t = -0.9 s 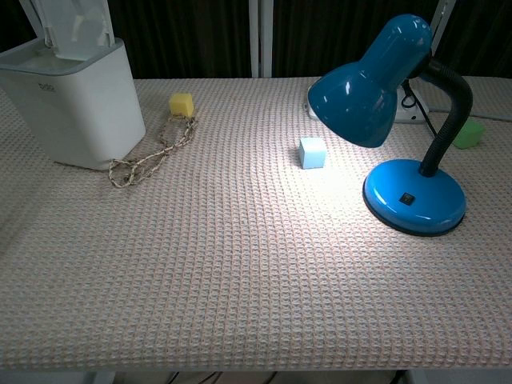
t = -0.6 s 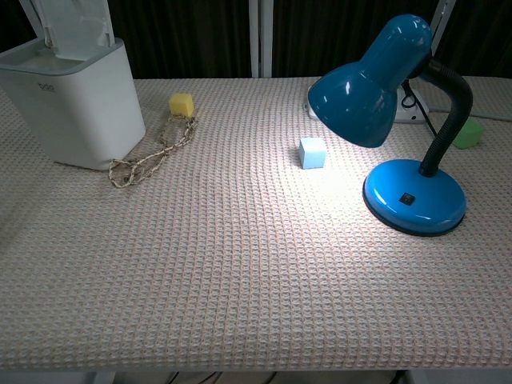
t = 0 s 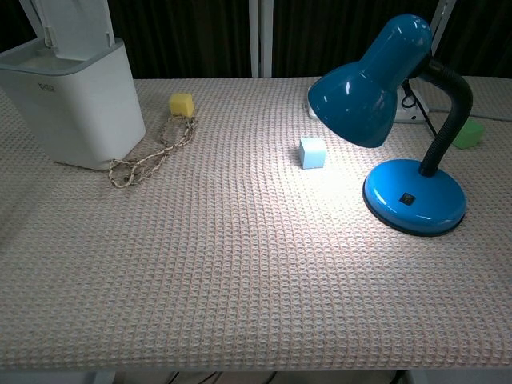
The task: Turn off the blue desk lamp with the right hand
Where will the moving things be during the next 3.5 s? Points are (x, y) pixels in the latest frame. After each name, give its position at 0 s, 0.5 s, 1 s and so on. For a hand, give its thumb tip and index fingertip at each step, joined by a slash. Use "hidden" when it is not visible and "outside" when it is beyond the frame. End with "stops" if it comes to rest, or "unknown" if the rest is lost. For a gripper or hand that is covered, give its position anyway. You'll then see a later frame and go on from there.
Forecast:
right robot hand: outside outside outside (505, 280)/(458, 184) (474, 283)/(414, 188) (466, 289)/(404, 198) (465, 290)/(403, 199) (474, 270)/(415, 168)

